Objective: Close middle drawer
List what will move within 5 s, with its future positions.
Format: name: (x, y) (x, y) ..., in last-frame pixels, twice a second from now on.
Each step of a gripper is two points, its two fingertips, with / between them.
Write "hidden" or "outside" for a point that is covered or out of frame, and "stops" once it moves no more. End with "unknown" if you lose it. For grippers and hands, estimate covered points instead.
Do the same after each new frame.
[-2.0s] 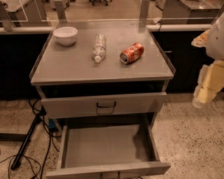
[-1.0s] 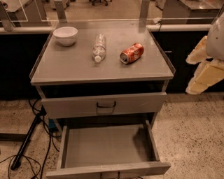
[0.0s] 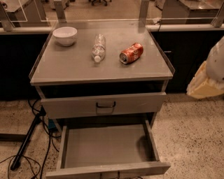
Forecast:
robot gripper: (188, 94)/(188, 89) (185, 119)/(184, 115) (179, 138)/(178, 134) (172, 155)/(171, 151) (165, 166)/(164, 162) (165, 169)/(164, 165) (163, 174)/(162, 171) (162, 176)/(161, 173) (161, 178)/(160, 174) (158, 178)/(157, 176) (155, 178)/(154, 178)

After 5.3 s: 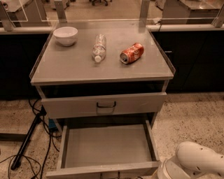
gray drawer with black handle: (107, 150) (107, 150) (107, 150) (107, 148) (107, 144) (107, 144) (106, 139) (106, 133) (106, 132) (106, 126) (106, 123)
robot gripper: (153, 178)/(152, 178) (149, 178)/(148, 178) (142, 178)/(141, 177) (139, 178)/(138, 175) (137, 174)/(136, 172) (135, 173)/(134, 170) (133, 165)/(132, 162) (131, 158)/(130, 155) (129, 157)/(128, 154) (125, 144)/(124, 141) (123, 138)/(122, 136)

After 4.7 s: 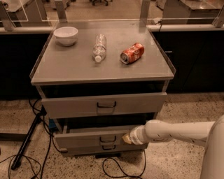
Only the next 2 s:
gray drawer with black handle: (106, 124) (105, 123) (105, 118) stops
robot gripper: (124, 139)/(123, 137) (123, 138)/(122, 135) (121, 131)/(120, 129) (125, 135)/(124, 133) (138, 147)/(137, 144)

